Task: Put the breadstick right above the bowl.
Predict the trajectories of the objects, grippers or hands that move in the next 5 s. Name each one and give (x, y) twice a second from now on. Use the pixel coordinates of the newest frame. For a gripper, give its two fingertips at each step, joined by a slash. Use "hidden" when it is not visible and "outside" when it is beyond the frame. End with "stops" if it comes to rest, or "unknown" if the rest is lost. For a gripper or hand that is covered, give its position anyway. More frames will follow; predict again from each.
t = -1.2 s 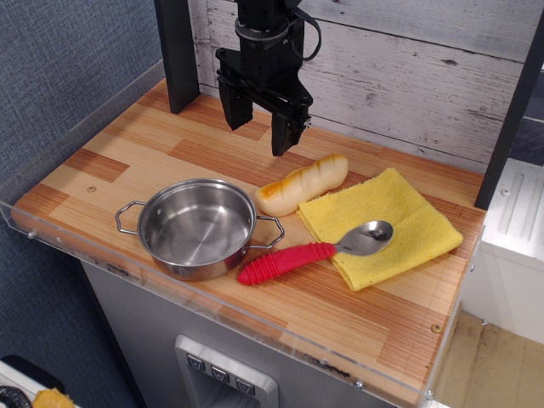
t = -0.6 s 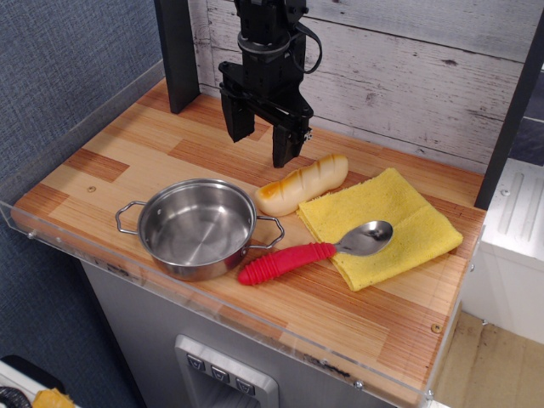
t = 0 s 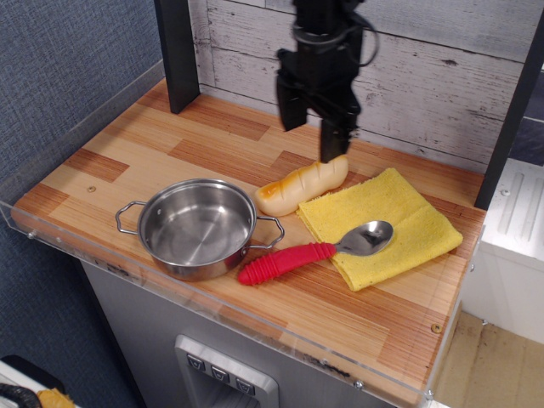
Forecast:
toy breadstick: (302, 184) (302, 184) (302, 184) (302, 185) (303, 185) (309, 172) (315, 126) (286, 120) (232, 120) (204, 119) (177, 123)
black robot gripper: (290, 129)/(327, 161) (303, 154)/(337, 187) (294, 165)/(328, 197) (288, 175)/(321, 206) (292, 176)/(322, 205) (301, 162)/(329, 189) (309, 112)/(340, 140) (278, 108)/(314, 132) (218, 115)/(258, 129) (189, 116)/(227, 127) (161, 121)/(201, 130)

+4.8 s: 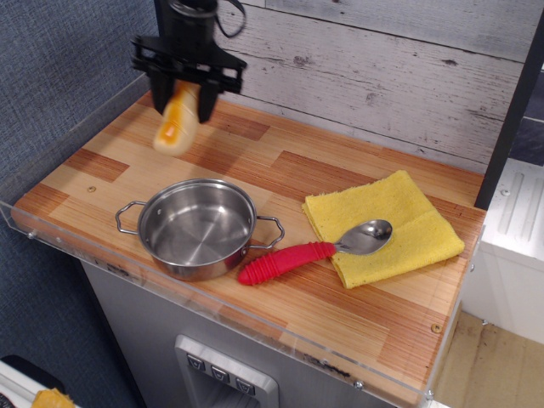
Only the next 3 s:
toy breadstick: (179, 116) (173, 134) (173, 145) (174, 154) (175, 163) stops
black robot gripper: (163, 115)/(203, 123) (158, 131)/(197, 141) (164, 120)/(210, 132) (174, 103)/(227, 116) (184, 85)/(244, 100) (217, 85)/(271, 106) (250, 84)/(298, 111)

